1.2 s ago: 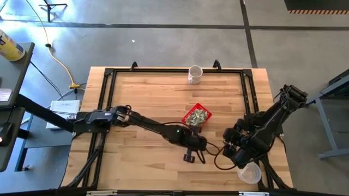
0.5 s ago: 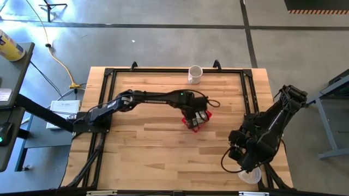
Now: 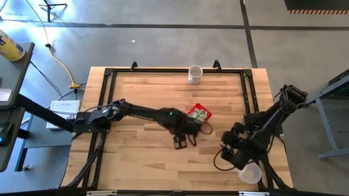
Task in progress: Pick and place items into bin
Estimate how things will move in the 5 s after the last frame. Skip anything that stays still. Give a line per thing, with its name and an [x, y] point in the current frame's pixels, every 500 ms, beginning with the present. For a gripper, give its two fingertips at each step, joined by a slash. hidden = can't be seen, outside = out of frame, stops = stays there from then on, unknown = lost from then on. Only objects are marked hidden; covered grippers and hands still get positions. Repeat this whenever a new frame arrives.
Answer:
robot's left gripper: [180, 126]/[182, 135] [188, 146]/[189, 152] [204, 127]/[204, 128] [185, 114]/[187, 120] [159, 103]/[158, 108] [134, 96]/[135, 101] [137, 99]/[137, 103] stops
robot's right gripper: [221, 144]/[226, 133] [211, 142]/[213, 131] [234, 128]/[235, 120] [233, 129]/[228, 120] [228, 119]/[224, 111] [227, 114]/[224, 105] [226, 115]/[222, 106] [220, 113]/[220, 105] stops

